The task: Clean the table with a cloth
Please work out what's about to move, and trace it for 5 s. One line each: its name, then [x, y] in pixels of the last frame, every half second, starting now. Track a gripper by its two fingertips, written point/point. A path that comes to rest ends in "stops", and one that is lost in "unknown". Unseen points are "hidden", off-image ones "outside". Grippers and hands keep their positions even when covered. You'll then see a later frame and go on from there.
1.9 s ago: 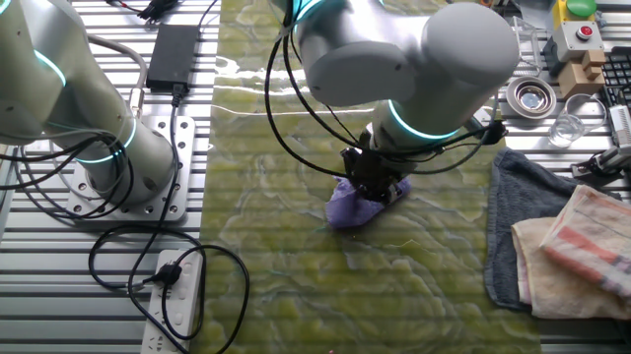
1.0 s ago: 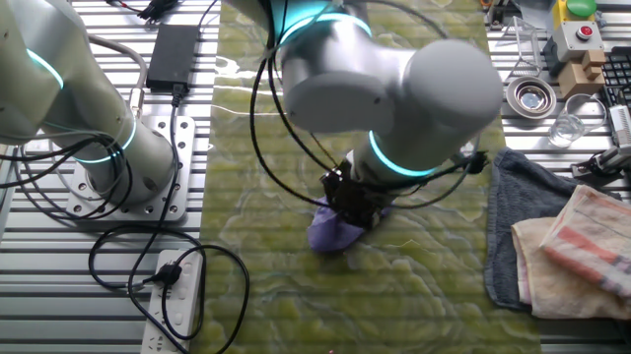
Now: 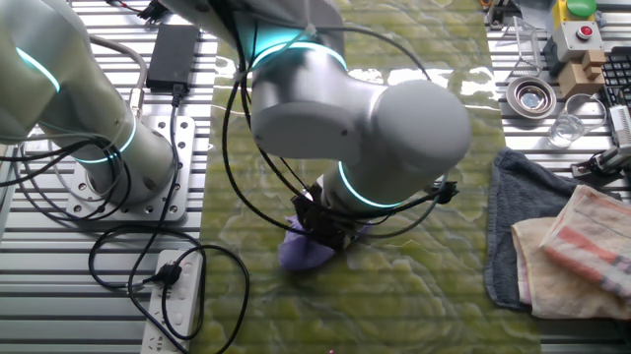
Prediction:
purple cloth: [319, 236] [306, 243] [297, 247] [303, 247] [324, 247] [335, 246] [341, 245] [341, 245] [340, 245] [346, 248] [362, 254]
gripper: [303, 235]/[304, 237] [292, 241]/[293, 242] [285, 244]/[286, 245] [304, 244]/[305, 245] [325, 241]/[326, 242] [336, 240]/[337, 240] [338, 239]/[339, 240] [338, 239]/[339, 240] [338, 238]/[339, 239] [343, 243]/[344, 244] [367, 255]/[368, 256]

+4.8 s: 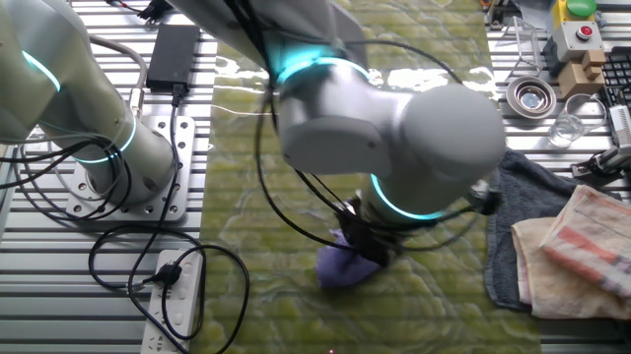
purple cloth: [355, 252] [372, 257] [386, 260] [391, 261] [391, 262] [391, 263] [397, 264] [410, 273] [418, 287] [406, 272] [394, 257]
gripper: [354, 249]/[355, 250] [374, 257]/[375, 258] [391, 259]/[392, 259] [392, 263]/[393, 264] [394, 254]/[395, 255] [394, 253]/[395, 254] [394, 254]/[395, 255] [414, 270]/[415, 271] [421, 284]/[422, 284] [408, 268]/[409, 270] [388, 242]/[388, 243]

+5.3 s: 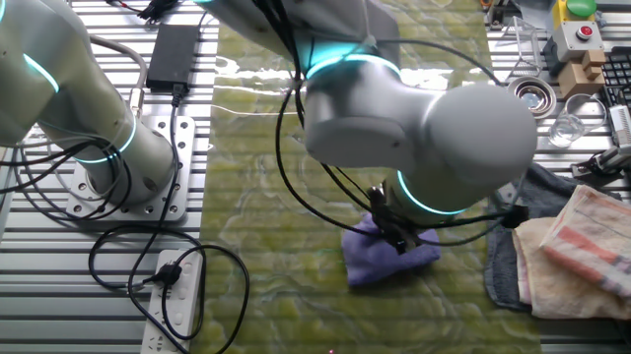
purple cloth: [386, 248] [386, 246] [386, 244] [386, 242] [385, 239] [370, 202] [363, 178] [365, 169] [367, 164] [368, 160] [369, 156]
gripper: [380, 229]/[381, 231] [378, 225]/[379, 227] [378, 225]/[378, 226] [378, 226]/[378, 227] [371, 214]/[371, 215] [363, 180]/[364, 181] [359, 156]/[360, 157] [367, 145]/[368, 146] [385, 159]/[385, 160] [389, 159]/[390, 160] [384, 139]/[385, 140]

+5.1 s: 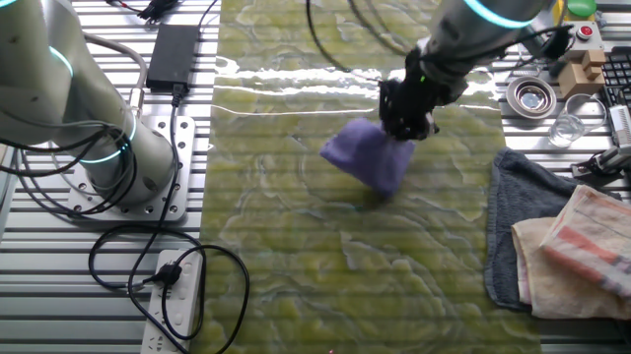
purple cloth: [369, 155] [376, 167] [383, 190] [385, 159] [384, 141] [383, 133] [383, 128] [383, 122] [373, 89] [366, 68] [363, 62]
gripper: [384, 135]/[384, 136] [392, 150]/[393, 151] [406, 189]/[406, 190] [406, 143]/[407, 144] [403, 127]/[403, 128] [402, 123]/[403, 124] [403, 123]/[404, 124] [396, 101]/[397, 102] [379, 61]/[379, 62] stops

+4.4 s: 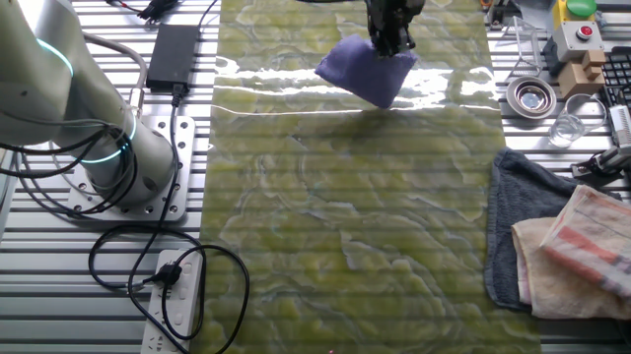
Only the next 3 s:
purple cloth: [367, 69] [364, 63] [361, 58] [359, 55] [356, 57] [351, 63] [348, 66]
gripper: [376, 56]/[377, 57] [378, 58]/[379, 59] [377, 54]/[377, 55] [370, 42]/[370, 43] [369, 40]/[371, 43] [369, 36]/[377, 52] [376, 58]/[384, 72]

